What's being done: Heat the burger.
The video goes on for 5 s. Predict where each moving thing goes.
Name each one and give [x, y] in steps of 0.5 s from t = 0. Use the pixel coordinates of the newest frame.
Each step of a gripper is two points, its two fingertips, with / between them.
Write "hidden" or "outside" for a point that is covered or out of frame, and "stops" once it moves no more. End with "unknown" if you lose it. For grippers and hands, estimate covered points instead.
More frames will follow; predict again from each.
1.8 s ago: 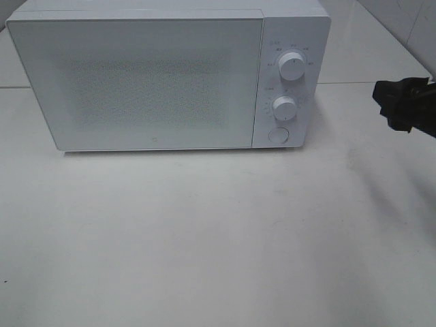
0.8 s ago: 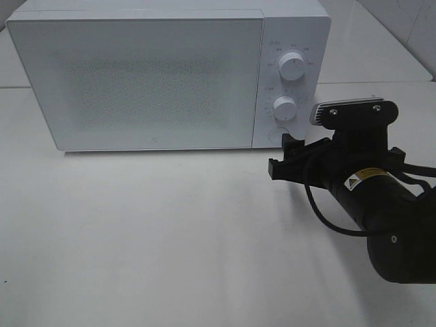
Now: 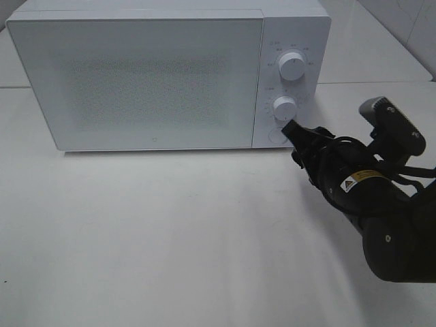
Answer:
white microwave door: [140, 84] [140, 84] [140, 84] [140, 84] [140, 84] [140, 84] [140, 84] [122, 116] [91, 143] [80, 149] [79, 149]
right gripper: [295, 146]/[298, 149] [299, 151]/[301, 155] [287, 150]/[289, 154] [275, 141]/[277, 145] [277, 132]/[278, 136] [275, 132]/[275, 136] [275, 132]/[275, 136] [274, 132]/[275, 136] [274, 132]/[275, 136] [271, 136]/[272, 140] [268, 140]/[269, 144]

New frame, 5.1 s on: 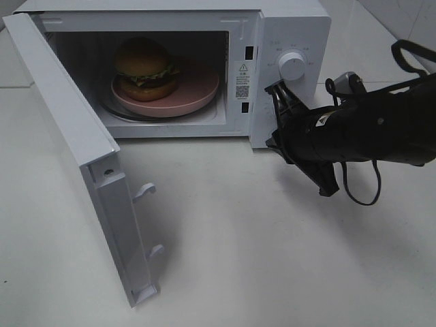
right gripper: [268, 140]/[268, 144] [277, 176]/[279, 173] [292, 203]/[291, 199] [295, 201]/[293, 197] [298, 186]/[295, 169] [318, 173]/[319, 139] [277, 161]/[276, 128] [236, 149]/[234, 116] [202, 138]/[199, 106] [192, 130]/[190, 100] [182, 122]/[182, 95]

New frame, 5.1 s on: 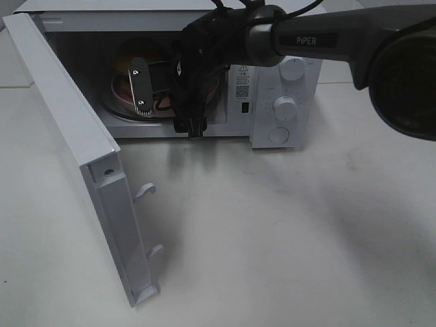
burger: [145, 69] [145, 69] [145, 72] [145, 75] [142, 73] [140, 84] [147, 90] [176, 97] [210, 105] [248, 116] [286, 129]
pink plate: [166, 88] [166, 88] [166, 89] [168, 92] [164, 89] [164, 98] [173, 104] [202, 115] [237, 126] [279, 140] [320, 157]
right gripper: [181, 121]/[181, 94] [177, 116]/[177, 100] [178, 113]/[178, 107] [181, 116]/[181, 110] [178, 114]/[178, 108] [181, 125]/[180, 118] [192, 136]/[191, 126] [226, 154]/[223, 143] [265, 174]/[263, 163] [312, 198]/[307, 185] [358, 223]/[350, 207]

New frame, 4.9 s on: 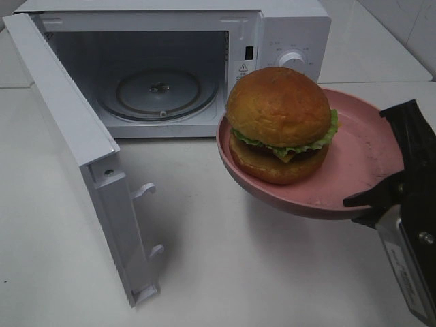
burger: [280, 125] [321, 128] [378, 110] [416, 109] hidden hidden hidden hidden hidden hidden hidden
pink plate: [313, 153] [354, 159] [405, 146] [435, 146] hidden hidden hidden hidden [435, 232] stops
right gripper: [352, 218]/[344, 202] [388, 221]/[380, 205] [420, 199]/[413, 185] outside outside outside outside outside [422, 237]/[430, 208] [408, 229]/[411, 199] [383, 216]/[378, 185]

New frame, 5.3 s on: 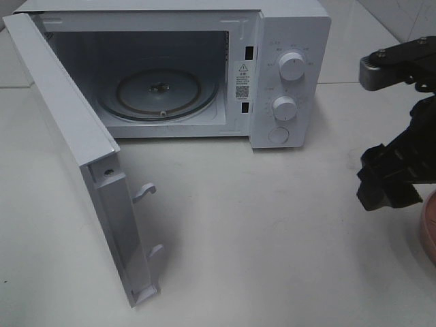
right gripper: [368, 208]/[359, 177] [389, 213]/[379, 197] outside outside outside outside outside outside outside outside outside

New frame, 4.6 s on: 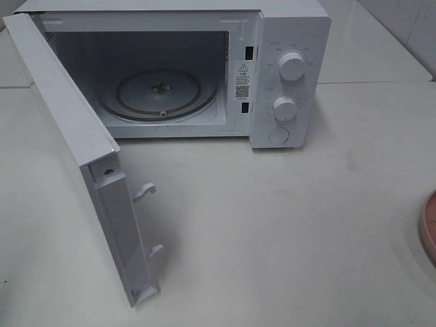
white microwave door: [79, 149] [79, 149] [79, 149] [79, 149] [79, 149] [84, 147] [106, 132] [121, 112] [135, 93] [139, 86] [140, 84]
left gripper: outside outside outside outside outside [35, 113]/[39, 121] [67, 112]/[71, 119] [98, 97]/[103, 102] [129, 82]/[135, 84] [152, 79]/[158, 81] [170, 80]/[175, 82]

